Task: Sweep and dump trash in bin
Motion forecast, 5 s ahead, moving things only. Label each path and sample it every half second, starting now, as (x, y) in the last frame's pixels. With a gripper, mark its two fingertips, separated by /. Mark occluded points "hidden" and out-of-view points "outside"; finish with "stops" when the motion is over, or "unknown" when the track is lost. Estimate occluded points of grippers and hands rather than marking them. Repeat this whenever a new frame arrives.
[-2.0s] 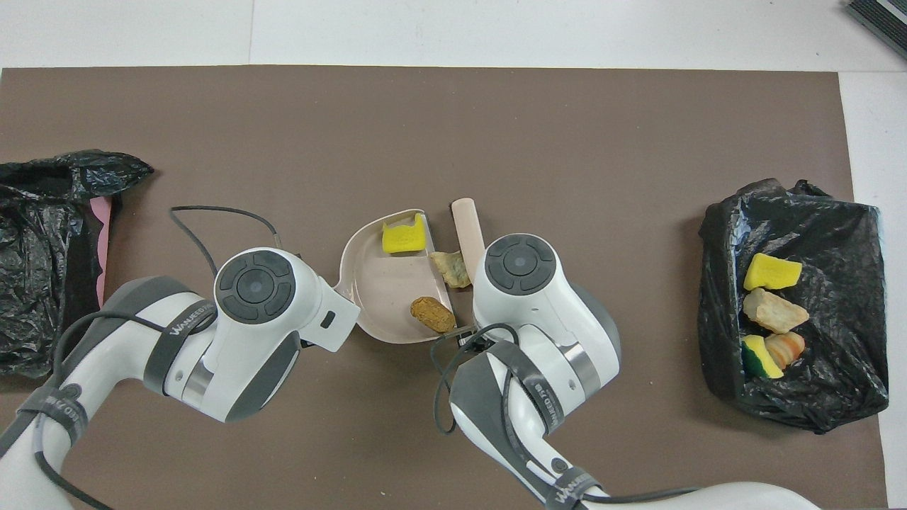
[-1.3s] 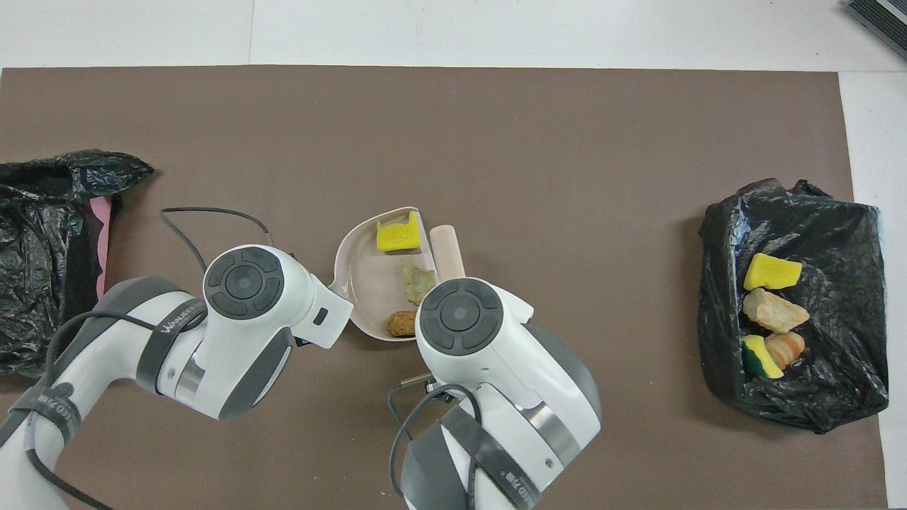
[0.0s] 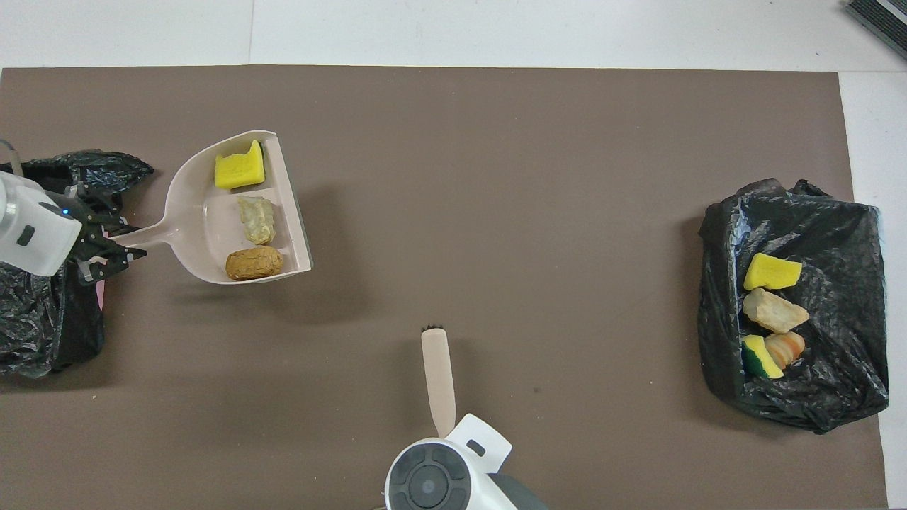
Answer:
beige dustpan: (224, 211) (141, 216) (43, 237) (6, 261) (3, 252) hidden hidden hidden hidden (10, 286) (47, 244)
beige hand brush: (444, 411) (425, 424) stops
notched yellow sponge piece: (240, 167) (163, 169) (62, 191) hidden (0, 218) hidden hidden hidden (1, 228) (1, 228) hidden
pale greenish food chunk: (256, 220) (178, 225) (74, 248) (15, 274) (5, 284) (10, 279) (11, 275) (11, 275) (11, 275) (11, 275) hidden
brown nugget: (255, 264) (170, 272) (63, 296) hidden (0, 316) (4, 314) stops
robot's left gripper: (138, 251)/(134, 232) (45, 250)/(42, 230) outside outside outside outside outside outside outside outside outside
robot's right gripper: (467, 499)/(450, 502) (442, 504)/(426, 506) (445, 502)/(429, 504) (447, 495)/(412, 498) (491, 459)/(429, 459) (591, 410)/(522, 415) (668, 379)/(594, 379) (701, 360)/(624, 357) (716, 353)/(637, 350) (724, 350)/(645, 345) (730, 349)/(650, 343)

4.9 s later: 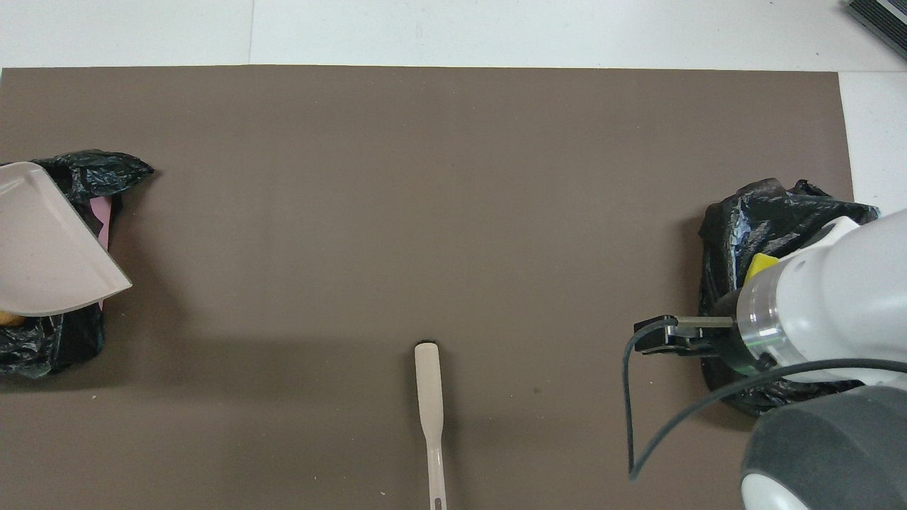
beige dustpan: (34, 248) (78, 236) (167, 221) (281, 201) (372, 205) (394, 214) (401, 218) stops
robot's left gripper: outside outside (117, 300)/(95, 292) (250, 277)/(229, 271) (364, 275)/(346, 272) (395, 275)/(378, 273) (404, 271)/(371, 270) (354, 233)/(300, 240) (271, 207)/(214, 214) (183, 208)/(122, 211) (151, 226)/(85, 224)
robot's right gripper: (727, 349)/(648, 344) (737, 346)/(657, 340) (740, 345)/(660, 339) (748, 343)/(669, 335) (765, 338)/(686, 331) (800, 318)/(717, 317) (807, 311)/(725, 308) (825, 310)/(743, 304) stops

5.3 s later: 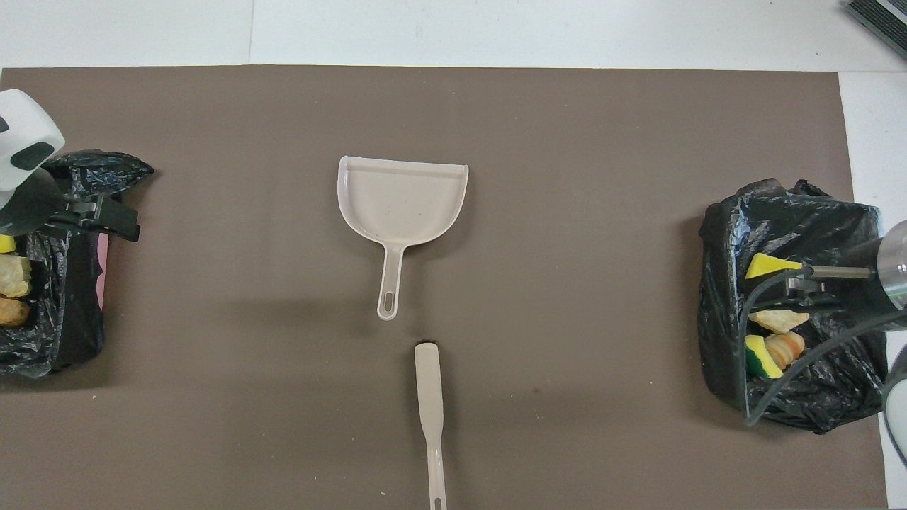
robot's left gripper: (131, 231)/(60, 229) (122, 240)/(50, 235) (114, 239)/(41, 234) (114, 239)/(41, 234) (114, 239)/(41, 234) (106, 246)/(32, 241) stops
robot's right gripper: (833, 309)/(750, 302) (834, 309)/(751, 302) (869, 309)/(788, 295) (874, 301)/(805, 279) (838, 296)/(785, 273) (805, 308)/(759, 281) (783, 303)/(766, 293) (799, 301)/(769, 283) (894, 250)/(824, 222) (883, 242)/(796, 225) (888, 226)/(800, 214)

